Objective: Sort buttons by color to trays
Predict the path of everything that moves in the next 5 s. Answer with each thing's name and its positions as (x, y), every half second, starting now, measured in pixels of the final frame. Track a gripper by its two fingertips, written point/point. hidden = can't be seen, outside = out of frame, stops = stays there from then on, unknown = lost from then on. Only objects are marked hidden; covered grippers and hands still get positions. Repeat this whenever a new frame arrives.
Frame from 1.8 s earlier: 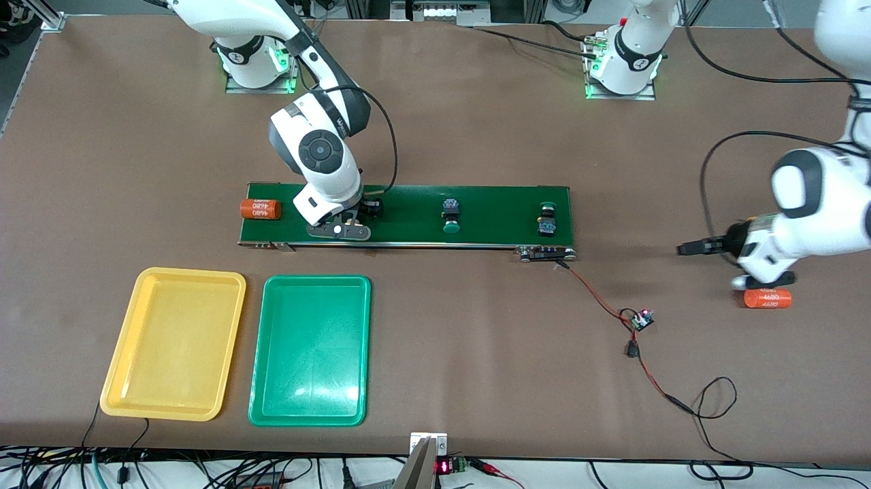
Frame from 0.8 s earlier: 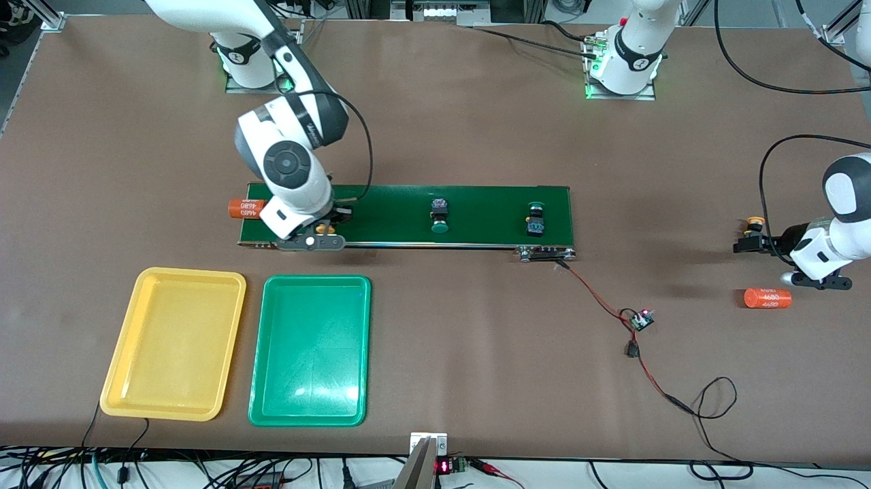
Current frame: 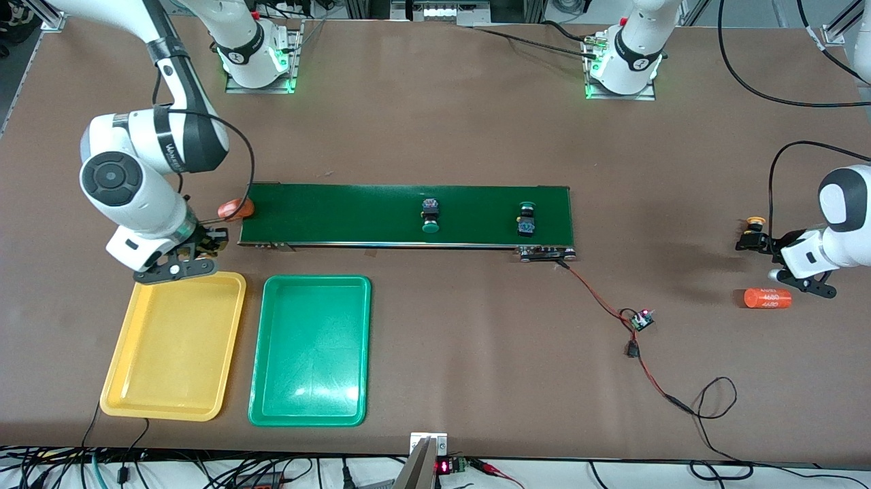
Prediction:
yellow push button: hidden hidden (154, 311) (158, 322) (163, 338) stops
green push button: (430, 215) (425, 215) (418, 215) (413, 215) (407, 215) (402, 215) (396, 215) (391, 215) (386, 215) (380, 215) (375, 215)
green push button: (527, 219) (520, 219) (515, 219) (509, 219) (504, 219) (498, 219) (493, 219) (488, 219) (483, 219) (477, 219) (470, 218)
yellow push button: (754, 232) (754, 232) (754, 232) (754, 232) (756, 232) (755, 232) (735, 234) (696, 227) (653, 222) (627, 224) (620, 225)
robot's left gripper: (739, 247)/(772, 259) (746, 243)/(778, 255) (747, 235)/(778, 247) (743, 232)/(771, 243) (748, 235)/(761, 240) (749, 234)/(762, 240) (726, 236)/(740, 242) (684, 229)/(700, 235) (639, 225)/(656, 229) (620, 229)/(636, 232) (617, 228)/(634, 232)
robot's right gripper: (196, 255)/(212, 253) (160, 292)/(176, 289) (140, 322)/(156, 318) (146, 327)/(166, 321) (134, 330)/(175, 317) (134, 305)/(178, 297) (182, 262)/(226, 257) (226, 237)/(269, 232) (251, 223)/(291, 219) (288, 210)/(325, 208) (306, 204)/(343, 202)

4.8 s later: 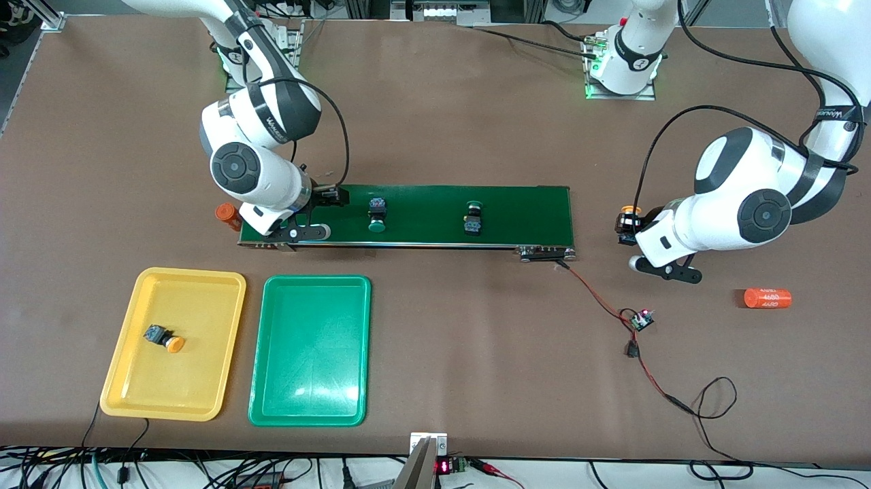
green push button: (377, 215) (372, 215) (366, 215) (360, 215) (355, 215) (349, 215) (335, 220) (305, 240) (298, 279) (295, 312) (303, 338)
green push button: (472, 219) (467, 217) (462, 217) (457, 217) (451, 217) (446, 217) (440, 217) (436, 217) (431, 217) (425, 217) (420, 217)
yellow push button: (627, 224) (608, 225) (588, 224) (570, 222) (558, 218) (553, 216) (551, 216) (549, 216) (543, 216) (538, 216) (533, 216)
robot's left gripper: (619, 228)/(636, 232) (599, 229)/(615, 233) (578, 229)/(594, 233) (561, 227)/(576, 230) (550, 224)/(565, 226) (544, 220)/(559, 222) (540, 219)/(566, 222) (582, 232)/(618, 231) (665, 248)/(701, 247) (694, 242)/(725, 264) (759, 240)/(783, 274)
robot's right gripper: (303, 205)/(339, 203) (317, 204)/(353, 203) (328, 206)/(363, 208) (332, 207)/(367, 210) (339, 206)/(373, 209) (342, 210)/(361, 211) (333, 215)/(349, 215) (293, 232)/(310, 230) (283, 278)/(301, 274) (283, 318)/(300, 314) (289, 336)/(308, 331)

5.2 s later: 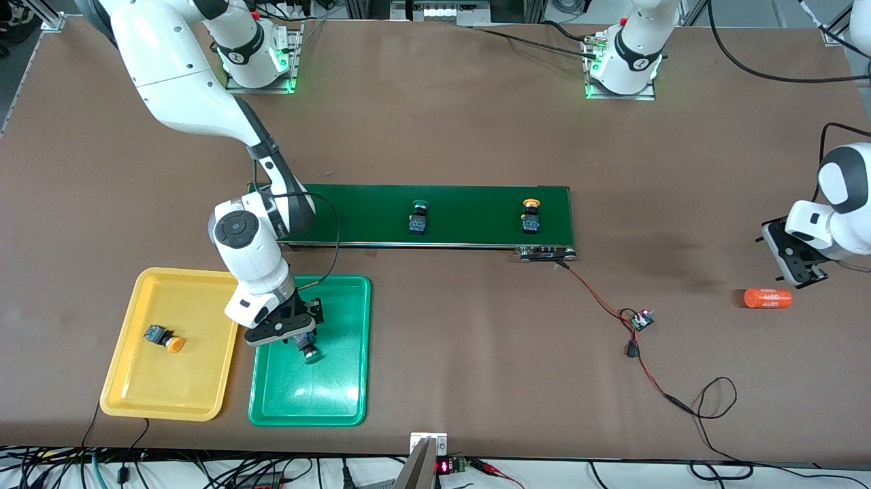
green push button: (418, 217) (412, 217) (407, 217) (401, 217) (396, 217) (390, 217) (384, 217) (379, 217) (373, 217) (367, 217) (362, 217)
yellow push button: (531, 216) (525, 216) (520, 216) (514, 216) (507, 216) (502, 216) (497, 216) (490, 216) (485, 216) (479, 216) (473, 215)
robot's left gripper: (759, 243)/(777, 278) (760, 256)/(770, 291) (761, 261)/(771, 296) (771, 269)/(783, 305) (774, 272)/(786, 309) (773, 279)/(785, 315) (767, 281)/(777, 317) (764, 283)/(773, 319) (758, 282)/(765, 318) (760, 291)/(765, 314) (753, 288)/(756, 307)
robot's right gripper: (285, 341)/(313, 333) (283, 340)/(317, 331) (268, 303)/(310, 293) (210, 241)/(261, 232) (100, 181)/(159, 179) (115, 163)/(167, 160) (163, 172)/(209, 169) (203, 176)/(246, 176) (238, 188)/(277, 191) (259, 190)/(297, 194) (278, 187)/(316, 190)

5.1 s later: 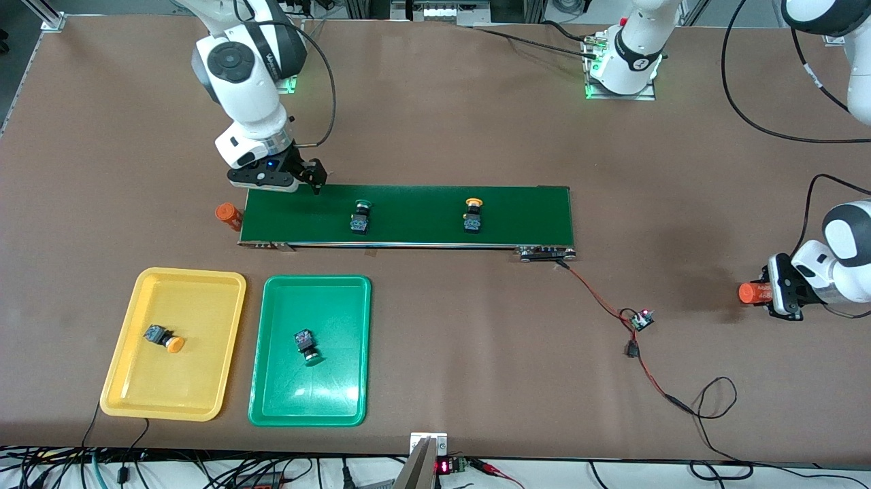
green push button: (361, 217) (354, 217) (349, 217) (342, 217) (337, 217) (331, 217) (325, 217) (319, 217) (315, 217) (310, 218) (305, 219)
yellow push button: (472, 215) (467, 215) (462, 215) (455, 215) (450, 215) (444, 215) (439, 215) (433, 215) (428, 215) (423, 215) (417, 215)
orange cylinder: (761, 293) (740, 282) (678, 266) (605, 242) (572, 224) (550, 217) (540, 213) (541, 213) (540, 215) (532, 215) (526, 214)
robot's left gripper: (754, 285)/(757, 304) (737, 274)/(737, 293) (675, 260)/(672, 280) (599, 233)/(596, 253) (565, 216)/(563, 235) (544, 211)/(544, 230) (534, 203)/(533, 222) (536, 205)/(535, 223) (546, 200)/(547, 236) (638, 195)/(654, 237) (697, 211)/(723, 251)
robot's right gripper: (277, 188)/(315, 192) (272, 190)/(311, 195) (281, 200)/(321, 203) (295, 206)/(334, 208) (305, 212)/(342, 213) (309, 217)/(346, 217) (298, 224)/(335, 224) (297, 228)/(330, 228) (303, 233)/(323, 232) (303, 234)/(319, 234) (283, 243)/(299, 241)

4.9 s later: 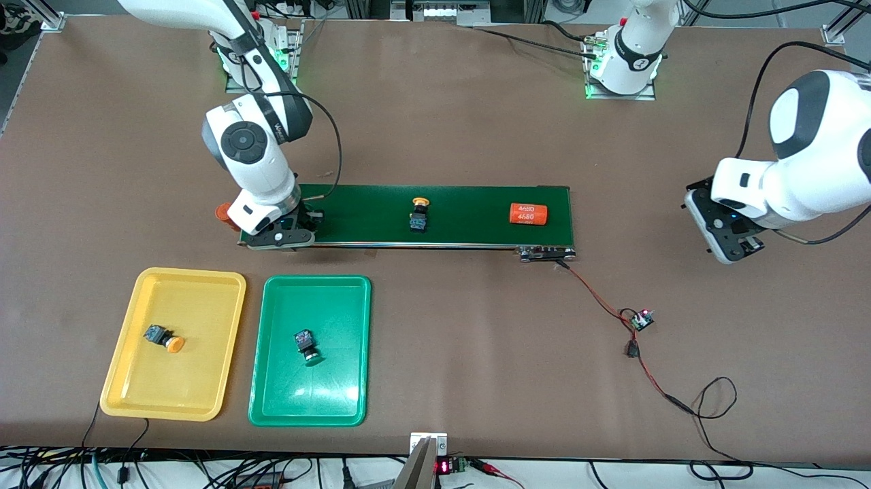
green push button: (305, 219) hidden (282, 293) (293, 311) (299, 313) stops
yellow push button: (419, 215) (413, 215) (407, 215) (402, 215) (397, 215) (392, 215) (386, 215) (380, 214) (376, 213) (370, 213) (365, 213)
orange cylinder: (528, 215) (522, 213) (517, 213) (511, 213) (506, 213) (501, 213) (496, 213) (490, 213) (485, 213) (479, 213) (474, 213)
robot's left gripper: (687, 208)/(711, 248) (734, 223)/(774, 260) (707, 211)/(758, 226) (758, 204)/(809, 205) (751, 204)/(802, 206) (750, 201)/(801, 202) (776, 195)/(830, 195) (770, 173)/(824, 173) (775, 156)/(830, 155) (773, 165)/(830, 166) (770, 168)/(827, 169)
robot's right gripper: (291, 239)/(308, 237) (262, 266)/(280, 262) (275, 320)/(292, 315) (284, 330)/(305, 323) (279, 316)/(317, 309) (273, 282)/(313, 277) (272, 253)/(314, 249) (280, 227)/(320, 224) (293, 205)/(331, 204) (312, 202)/(348, 201) (324, 193)/(360, 194)

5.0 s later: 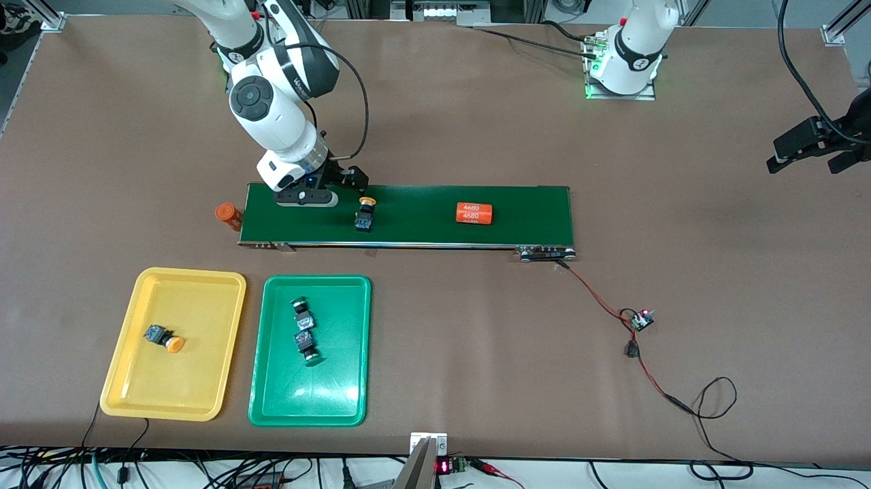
yellow push button: (365, 213) (359, 213) (354, 213) (349, 213) (343, 213) (338, 213) (332, 213) (327, 213) (323, 213) (321, 213) hidden
orange cylinder: (474, 213) (468, 213) (463, 213) (458, 213) (452, 213) (447, 213) (441, 213) (436, 213) (432, 212) (425, 212) (419, 212)
robot's left gripper: (771, 168)/(827, 169) (771, 170)/(828, 170) (775, 158)/(832, 158) (780, 155)/(837, 155) (784, 155)/(841, 154) (789, 156)/(845, 154) (796, 156)/(852, 153) stops
robot's right gripper: (324, 193)/(360, 194) (324, 195)/(359, 196) (317, 196)/(353, 198) (314, 200)/(350, 203) (309, 205)/(345, 208) (311, 209)/(347, 212) (305, 212)/(342, 215) (302, 216)/(337, 219) (303, 217)/(336, 220) (312, 221)/(328, 222) (300, 222)/(317, 222)

